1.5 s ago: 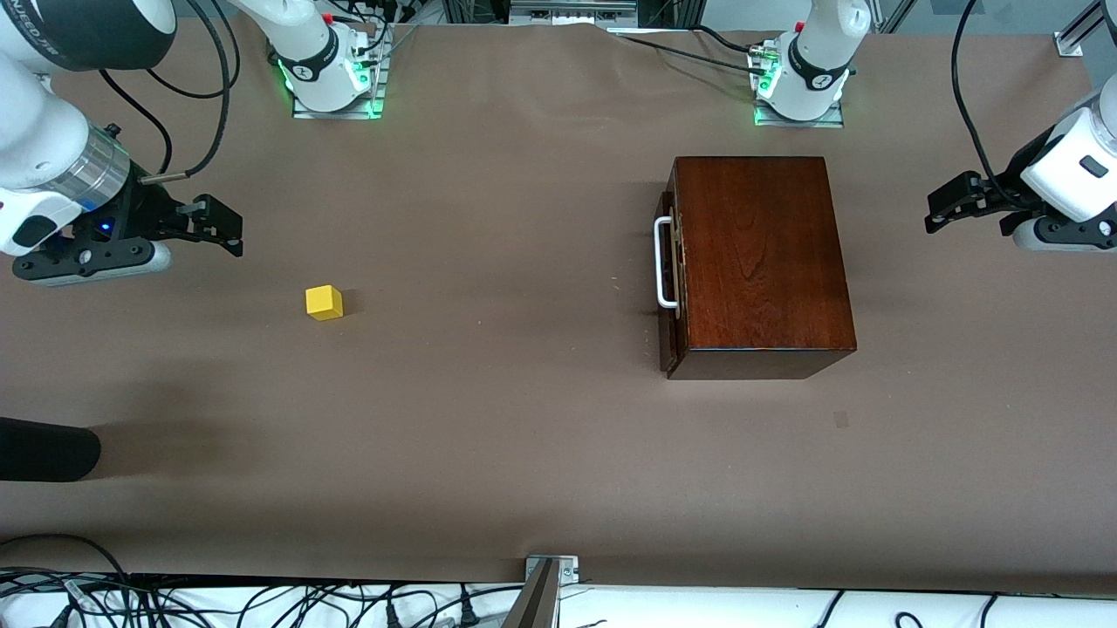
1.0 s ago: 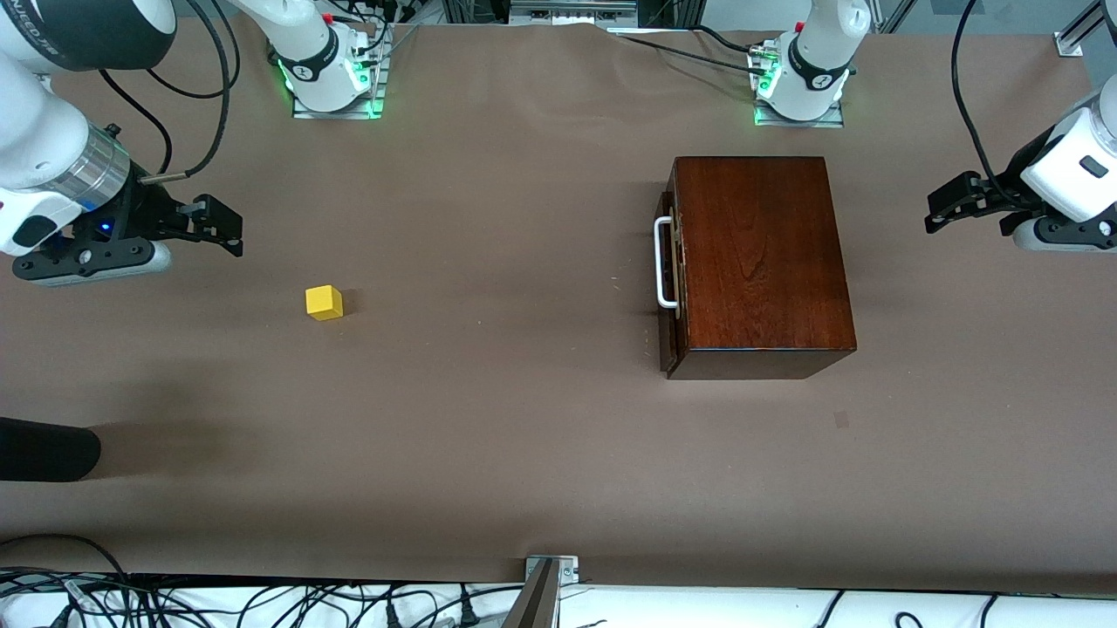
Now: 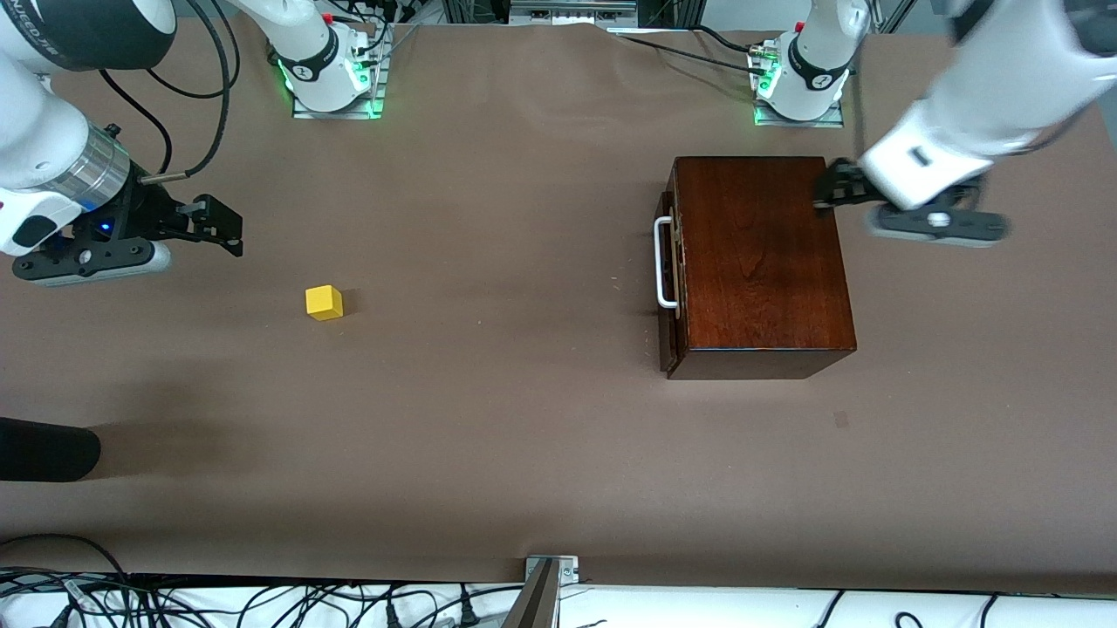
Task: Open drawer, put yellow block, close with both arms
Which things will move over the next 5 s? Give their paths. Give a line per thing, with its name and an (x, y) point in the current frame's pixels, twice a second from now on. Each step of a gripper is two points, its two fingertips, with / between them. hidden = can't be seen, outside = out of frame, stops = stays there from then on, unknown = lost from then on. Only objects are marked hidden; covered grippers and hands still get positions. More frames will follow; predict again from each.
wooden drawer with white handle: (743, 263) (743, 263) (743, 263) (743, 263) (743, 263) (743, 263) (740, 263) (725, 263) (703, 263) (681, 263) (674, 263)
robot's left gripper: (826, 207)/(896, 215) (680, 228)/(743, 229) (620, 227)/(675, 228) (618, 233)/(670, 233) (620, 245)/(669, 242) (616, 248)/(664, 244) (611, 251)/(657, 246) (597, 252)/(643, 247) (570, 251)/(617, 247) (550, 249)/(597, 246) (535, 245)/(583, 244)
robot's right gripper: (167, 260)/(237, 251) (167, 260)/(237, 251) (165, 260)/(235, 251) (160, 261)/(231, 252) (171, 265)/(242, 254) (177, 266)/(248, 255) (183, 287)/(252, 277) (192, 305)/(255, 290) (230, 313)/(286, 299) (272, 323)/(321, 309) (290, 323)/(337, 310)

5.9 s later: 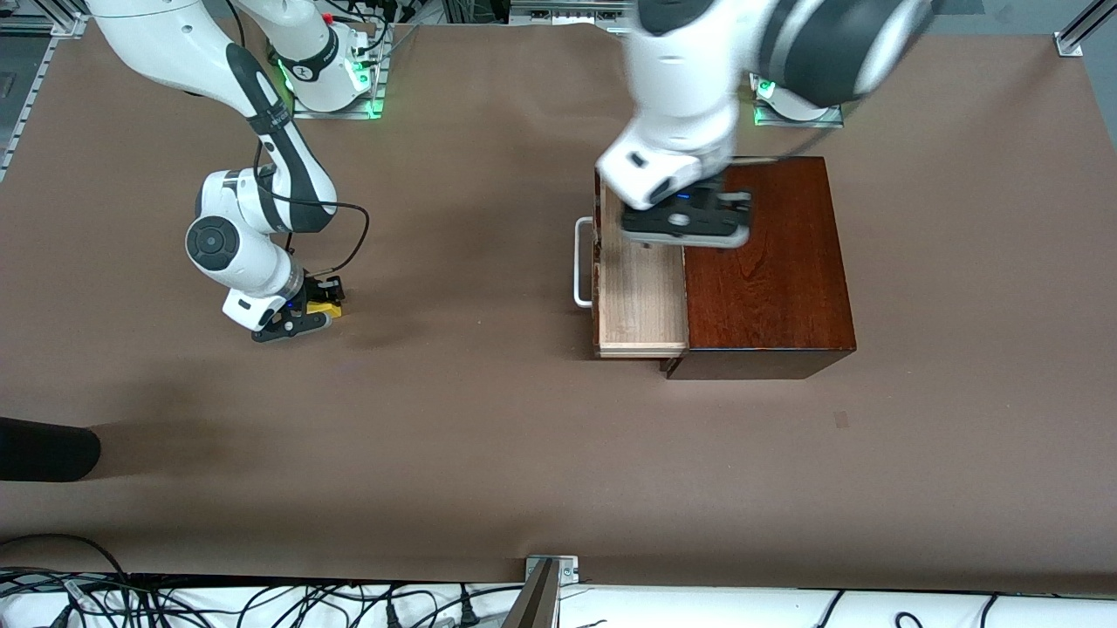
yellow block: (325, 302) (326, 307) (403, 282) (533, 227) (598, 201) (610, 205) (621, 210) (620, 219) (620, 226) stops
robot's left gripper: (661, 237)/(728, 241) (786, 227)/(862, 237) (933, 234)/(1011, 244) (958, 224)/(1031, 228) (953, 220)/(1024, 223) (954, 218)/(1025, 221) (954, 217)/(1025, 221) (954, 217)/(1025, 221) (954, 218)/(1025, 221) (954, 218)/(1025, 222) (917, 213)/(988, 228)
robot's right gripper: (309, 309)/(334, 302) (300, 317)/(328, 309) (361, 305)/(390, 288) (519, 239)/(538, 214) (618, 197)/(625, 172) (630, 216)/(631, 192) (625, 226)/(625, 202) (622, 237)/(621, 214) (625, 245)/(623, 216) (625, 240)/(627, 198) (464, 279)/(501, 229)

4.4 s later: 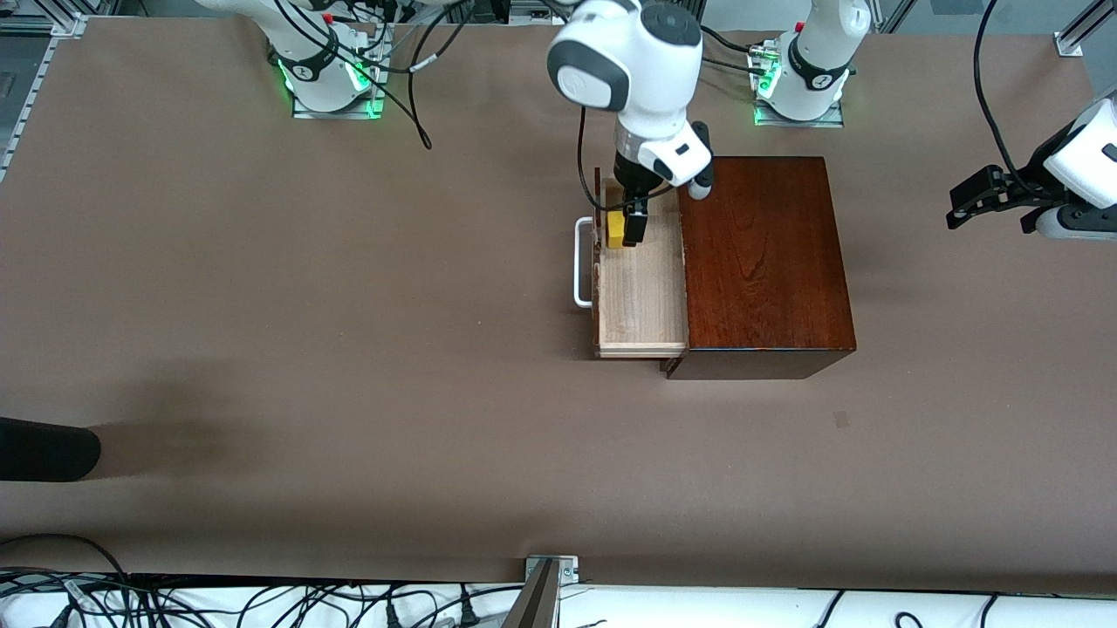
wooden drawer with white handle: (663, 263) (663, 263) (663, 263) (663, 263) (663, 263) (663, 263) (663, 263) (687, 263) (718, 263) (743, 263) (743, 263)
robot's left gripper: (954, 218)/(1025, 222) (932, 216)/(1004, 226) (804, 194)/(859, 231) (674, 222)/(708, 270) (571, 208)/(586, 259) (546, 192)/(552, 241) (559, 225)/(551, 269) (596, 229)/(588, 274) (640, 232)/(636, 279) (654, 237)/(651, 285) (684, 238)/(692, 291)
robot's right gripper: (629, 244)/(629, 202) (508, 264)/(535, 216) (296, 283)/(362, 233) (158, 238)/(233, 205) (131, 225)/(206, 208) (139, 227)/(214, 212) stops

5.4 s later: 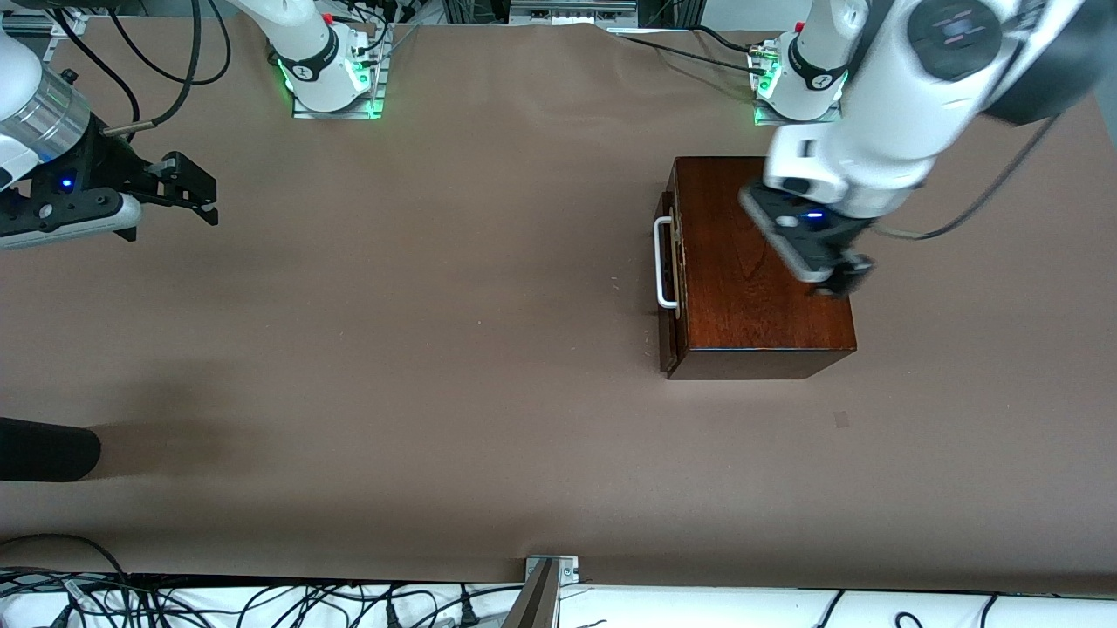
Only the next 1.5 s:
robot's left gripper: (777, 241)/(817, 292) (875, 256)/(943, 291) (942, 250)/(1016, 255) (950, 250)/(1023, 251)

